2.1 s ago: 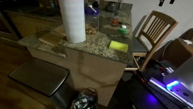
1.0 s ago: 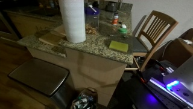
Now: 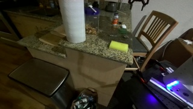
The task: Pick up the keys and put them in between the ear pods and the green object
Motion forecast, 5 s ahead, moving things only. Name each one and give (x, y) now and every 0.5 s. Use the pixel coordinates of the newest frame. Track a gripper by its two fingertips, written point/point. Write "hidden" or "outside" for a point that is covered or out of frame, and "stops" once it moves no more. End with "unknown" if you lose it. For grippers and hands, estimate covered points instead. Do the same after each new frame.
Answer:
gripper: (141, 10)/(131, 9) (140, 11)/(130, 10) (133, 17)/(125, 15) (133, 19)/(126, 16) (133, 22)/(127, 20) (130, 24)/(125, 21) (127, 25)/(122, 22) (128, 22)/(123, 19) (127, 22)/(122, 19) (125, 24)/(120, 21) (124, 24)/(119, 21)

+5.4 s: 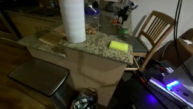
small metal keys: (120, 23) (120, 23) (121, 22) (127, 18) (134, 15) (134, 17) (132, 20) (129, 23) (125, 25) (125, 26) (124, 26)
gripper: (122, 24)/(118, 22) (121, 23)/(119, 22) (121, 23)/(120, 22) (128, 16)/(127, 16) (137, 12)/(135, 11) (137, 16)/(134, 16) (133, 17)/(130, 17) (131, 20)/(128, 20) (127, 22)/(125, 21) (127, 22)/(124, 22) (126, 22)/(122, 22)

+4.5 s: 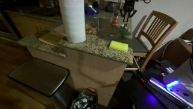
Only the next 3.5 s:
gripper: (127, 22)/(124, 22) (125, 22)/(122, 22) (129, 23)/(126, 23) (130, 21)/(122, 20) (130, 20)/(121, 19) (133, 21)/(123, 20) (132, 21)/(122, 20) (131, 21)/(121, 19)

